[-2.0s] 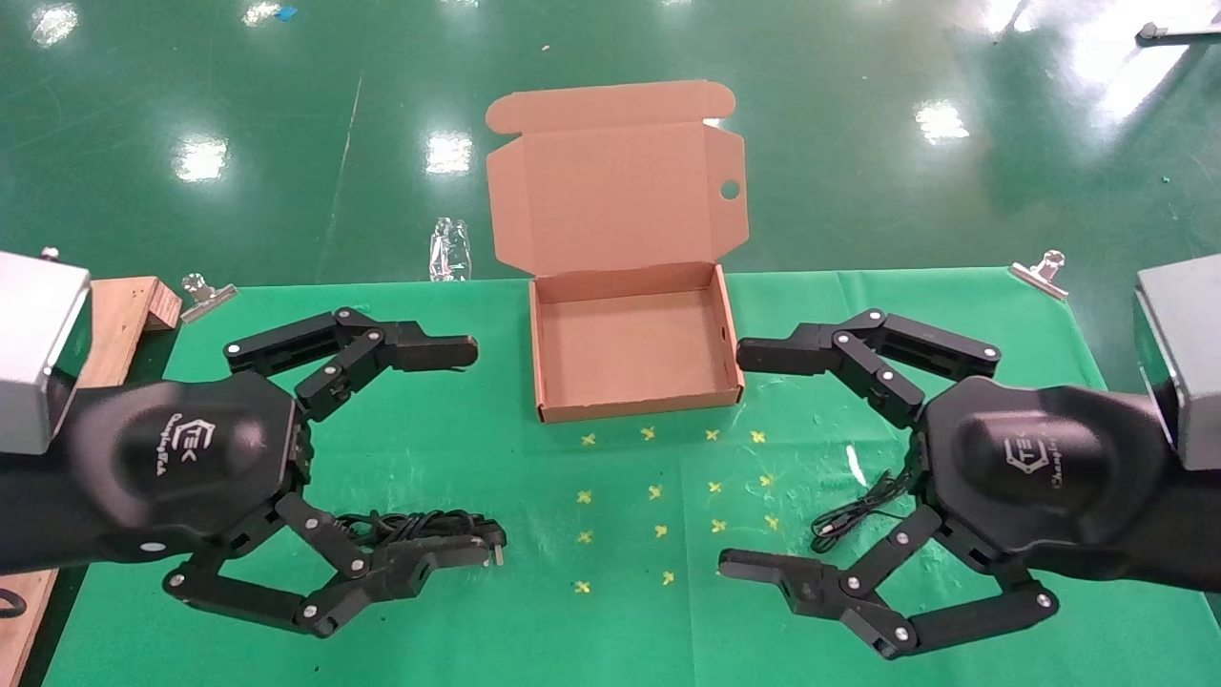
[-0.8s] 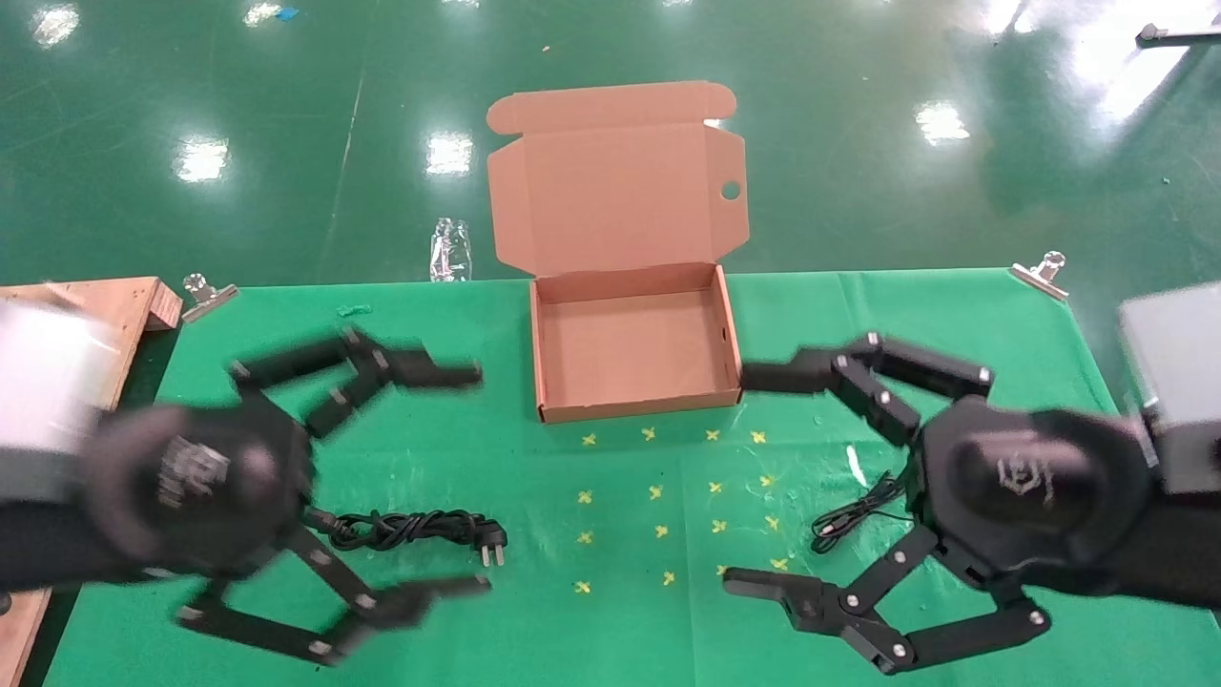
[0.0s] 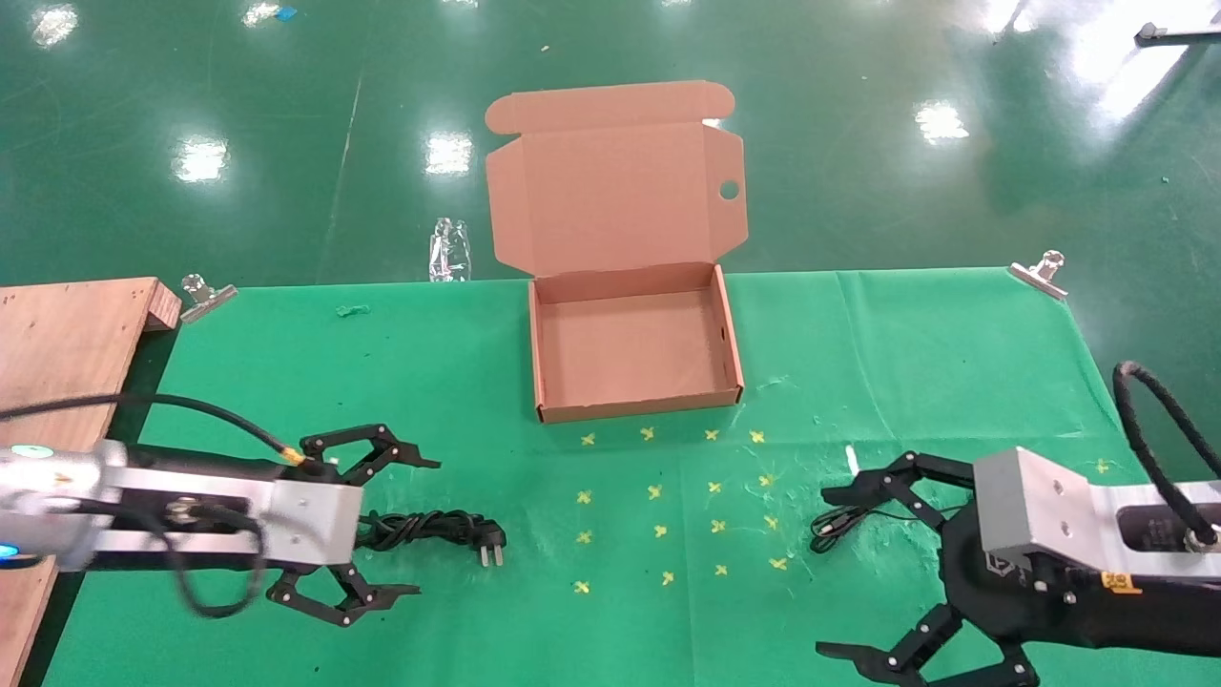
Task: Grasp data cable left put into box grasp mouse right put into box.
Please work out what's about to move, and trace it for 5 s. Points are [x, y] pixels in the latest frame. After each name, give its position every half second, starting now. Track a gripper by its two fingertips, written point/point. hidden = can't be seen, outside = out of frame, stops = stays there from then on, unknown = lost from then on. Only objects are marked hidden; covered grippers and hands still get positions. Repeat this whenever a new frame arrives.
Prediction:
black bundled power cable: [406, 532] [406, 532] [404, 532] [403, 532] [403, 532] [403, 532] [403, 531] [403, 526] [404, 521] [408, 498] [466, 394]
black wired mouse: [1025, 504] [1025, 504] [1025, 504] [1025, 504] [1025, 504] [1025, 504] [1025, 504] [1025, 504] [1025, 504] [1024, 500] [1016, 473]
robot's left gripper: [401, 571]/[418, 478] [400, 549]/[409, 473] [406, 544]/[410, 470] [407, 550]/[411, 475] [407, 550]/[411, 475] [407, 550]/[411, 475] [408, 547]/[412, 477] [412, 537]/[415, 487] [416, 523]/[417, 502] [416, 509]/[416, 494] [496, 398]/[494, 384]
robot's right gripper: [836, 623]/[840, 506] [833, 638]/[837, 522] [849, 659]/[854, 547] [912, 663]/[907, 567] [889, 579]/[881, 499] [879, 539]/[872, 465] [878, 535]/[871, 464] [874, 530]/[869, 475] [870, 516]/[867, 492] [870, 505]/[869, 497] [924, 388]/[924, 381]

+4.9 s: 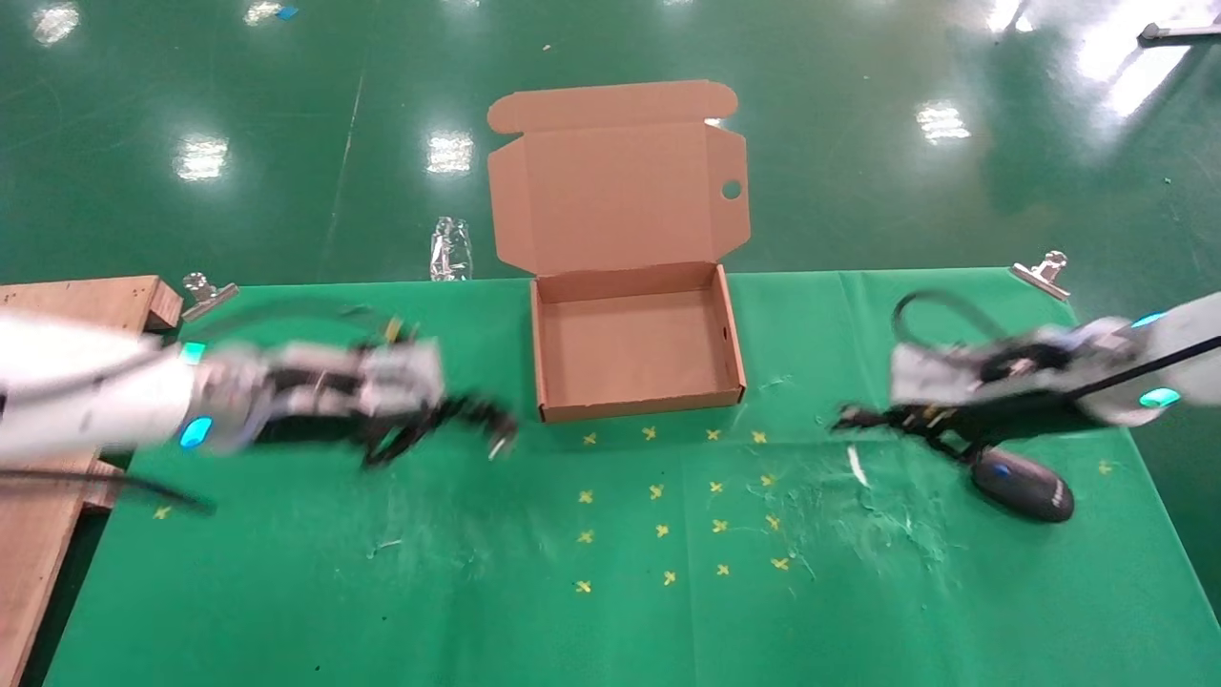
black bundled power cable: [422, 412] [645, 321] [650, 340] [653, 350] stops
black wired mouse: [1021, 483] [996, 435] [916, 359] [794, 312] [639, 310] [602, 313] [580, 315] stops
robot's left gripper: [463, 423]/[462, 409] [621, 348]/[619, 334] [650, 349]/[649, 335] [541, 294]/[532, 268] [369, 271]/[338, 224] [366, 282]/[327, 221] [365, 283]/[324, 220] [366, 283]/[324, 220] [366, 283]/[325, 220] [366, 283]/[325, 220] [370, 296]/[329, 235]
robot's right gripper: [907, 418]/[908, 412] [964, 340]/[965, 333] [984, 295]/[986, 288] [845, 222]/[845, 214] [636, 206]/[635, 198] [647, 260]/[646, 254] [673, 308]/[673, 301] [671, 309]/[671, 291] [660, 329]/[665, 281] [653, 348]/[675, 277] [673, 366]/[703, 280]

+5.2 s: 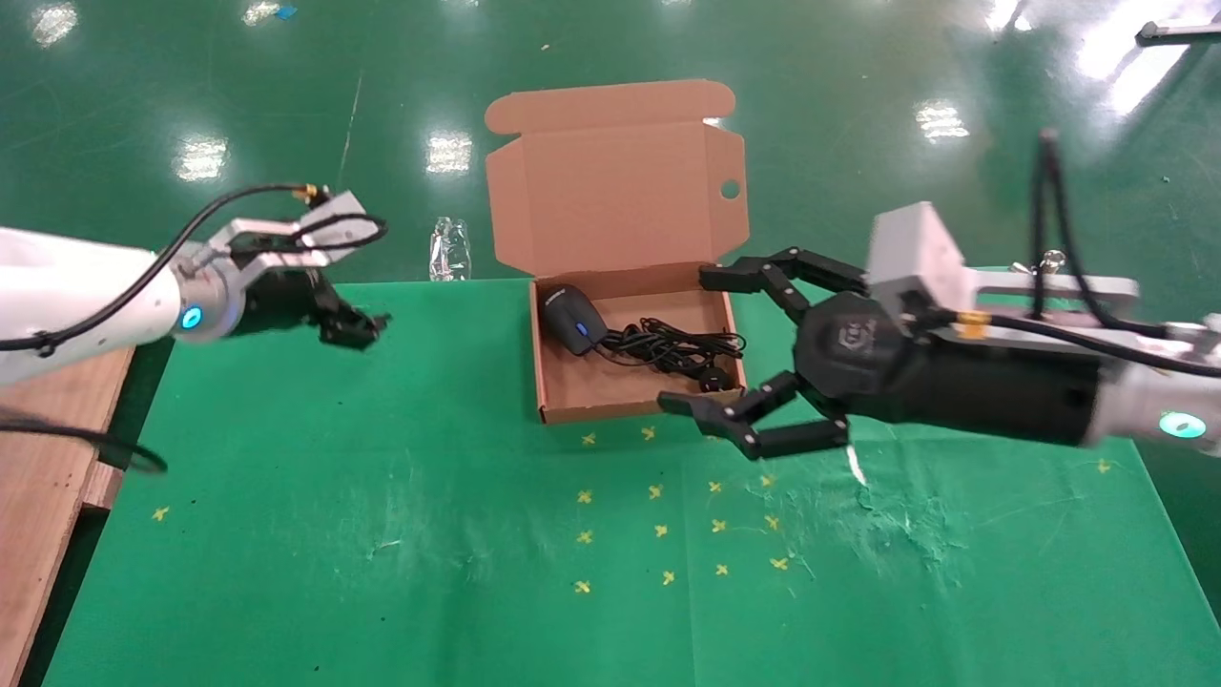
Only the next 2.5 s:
robot's left gripper: [381, 326]/[340, 267] [434, 418]/[398, 359] [489, 473]/[459, 403] [507, 506]/[490, 400] [455, 546]/[453, 379] [456, 546]/[454, 380]
robot's right gripper: [688, 382]/[717, 287] [742, 476]/[760, 340] [764, 527]/[773, 369] stops

